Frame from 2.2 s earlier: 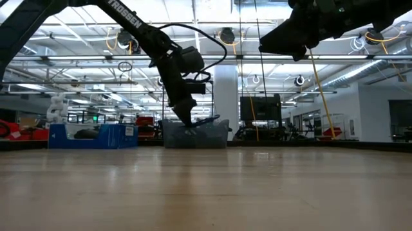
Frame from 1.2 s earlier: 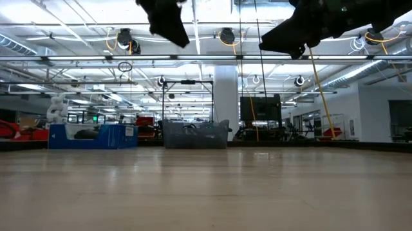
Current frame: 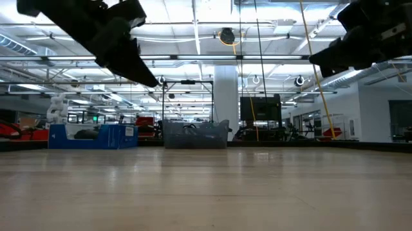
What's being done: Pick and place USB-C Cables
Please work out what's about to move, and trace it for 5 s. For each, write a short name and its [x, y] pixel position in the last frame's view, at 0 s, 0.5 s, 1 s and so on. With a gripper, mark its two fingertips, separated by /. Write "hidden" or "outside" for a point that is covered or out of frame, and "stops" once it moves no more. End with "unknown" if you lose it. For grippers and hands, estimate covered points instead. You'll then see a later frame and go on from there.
robot's left gripper: [156, 85]/[157, 84] [145, 73]/[145, 70] [135, 64]/[133, 59] [127, 52]/[122, 46] [104, 57]/[101, 55] [98, 47]/[97, 47] [98, 46]/[98, 45] [98, 51]/[97, 51] [105, 48]/[105, 48] [100, 35]/[100, 35] [95, 51]/[94, 51]
robot's right gripper: [313, 54]/[313, 54] [327, 58]/[327, 58] [332, 56]/[332, 56] [336, 49]/[336, 49] [336, 51]/[336, 51] [337, 53]/[337, 53] [331, 62]/[331, 62] stops

